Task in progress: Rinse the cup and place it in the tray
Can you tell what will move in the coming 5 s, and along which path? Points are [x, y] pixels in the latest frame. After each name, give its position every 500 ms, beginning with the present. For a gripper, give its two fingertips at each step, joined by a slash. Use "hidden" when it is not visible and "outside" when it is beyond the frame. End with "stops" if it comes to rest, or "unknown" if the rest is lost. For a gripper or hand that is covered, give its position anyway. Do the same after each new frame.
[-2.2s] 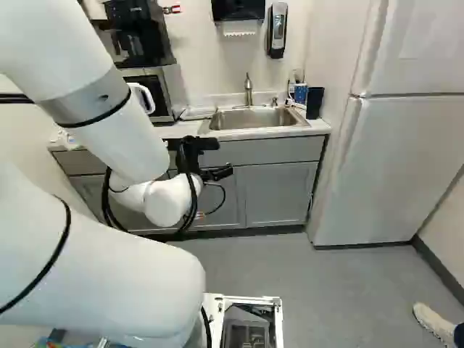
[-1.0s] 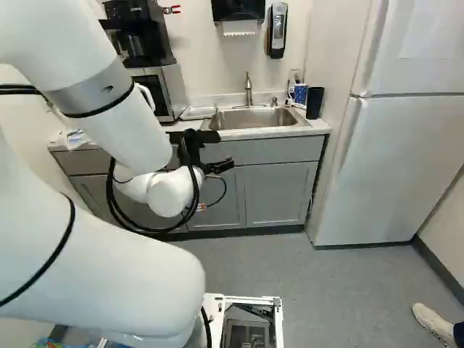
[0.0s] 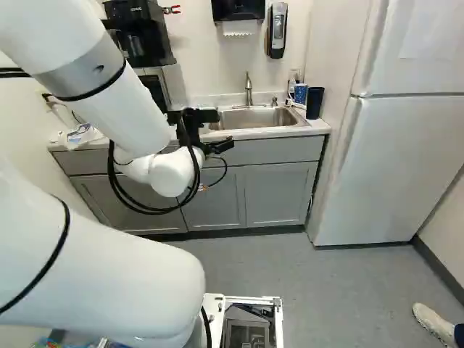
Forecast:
black robot gripper: [196, 141]/[231, 138] [197, 132]/[232, 129] [197, 122]/[233, 119] [198, 112]/[234, 110] [199, 105]/[234, 103] [199, 98]/[234, 96] [199, 92]/[234, 90] [199, 85]/[234, 83] [199, 79]/[234, 77] [199, 72]/[234, 70] [198, 65]/[234, 64]

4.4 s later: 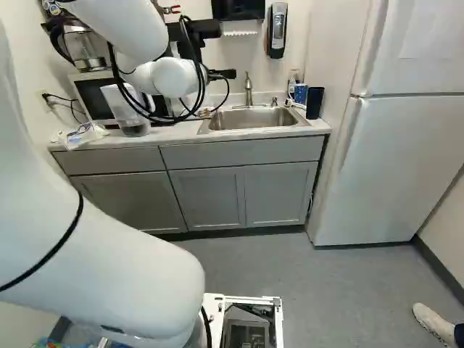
dark tall cup: [315, 103] [315, 103] [315, 103] [315, 103] [315, 103] [315, 103] [314, 103] [313, 105] [312, 107] [308, 109] [304, 112]
metal faucet handle: [247, 76] [247, 76] [247, 76] [247, 76] [247, 76] [247, 76] [246, 76] [243, 77] [240, 78] [232, 79] [223, 81]
black robot gripper: [199, 73]/[234, 72] [198, 67]/[234, 65] [198, 60]/[234, 58] stops

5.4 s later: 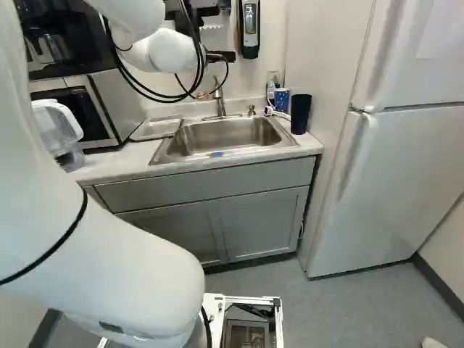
black robot gripper: [198, 57]/[233, 56] [198, 57]/[233, 56] [198, 57]/[233, 56] [199, 59]/[234, 58] [199, 60]/[234, 59] [201, 64]/[235, 64] [203, 70]/[237, 70] [205, 76]/[238, 78] [207, 77]/[239, 77] [209, 71]/[240, 72] [208, 68]/[240, 69]

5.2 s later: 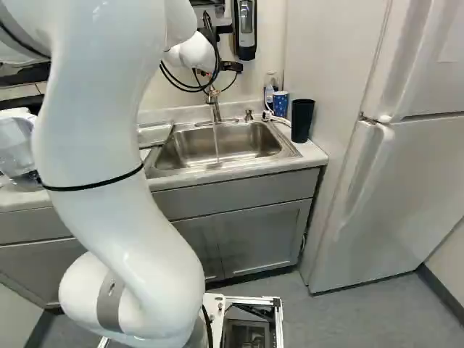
black robot gripper: [207, 68]/[240, 69] [202, 75]/[236, 75] [196, 81]/[231, 81] [191, 91]/[227, 90] [188, 112]/[225, 111] [188, 129]/[224, 126] [188, 130]/[224, 128] [187, 132]/[223, 131] [190, 127]/[226, 128] [193, 119]/[229, 124] [196, 112]/[232, 120]

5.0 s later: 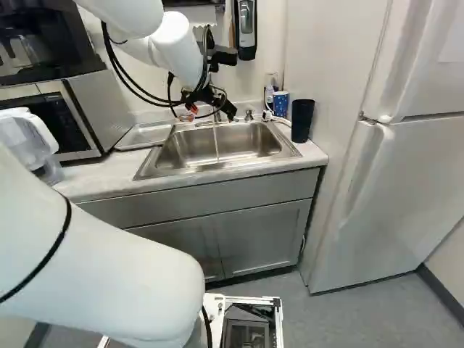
black robot gripper: [196, 112]/[232, 120] [202, 105]/[237, 117] [208, 99]/[242, 113] [216, 93]/[250, 108] [226, 88]/[261, 100] [238, 89]/[271, 102] [246, 91]/[278, 105] [254, 96]/[285, 109] [262, 101]/[291, 114] [269, 104]/[297, 118] [276, 108]/[302, 122]

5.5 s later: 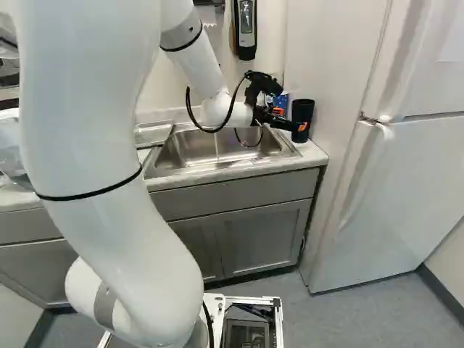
dark tall cup: [302, 120] [302, 120] [302, 119] [303, 116] [303, 114] [302, 104] [296, 92] [287, 87] [279, 88] [270, 89] [265, 90]
black robot gripper: [283, 112]/[307, 126] [286, 112]/[309, 126] [289, 111]/[311, 124] [292, 108]/[311, 120] [295, 105]/[312, 116] [294, 97]/[311, 105] [288, 86]/[306, 93] [279, 83]/[298, 88] [270, 84]/[290, 88] [261, 85]/[282, 89] [256, 86]/[277, 89]

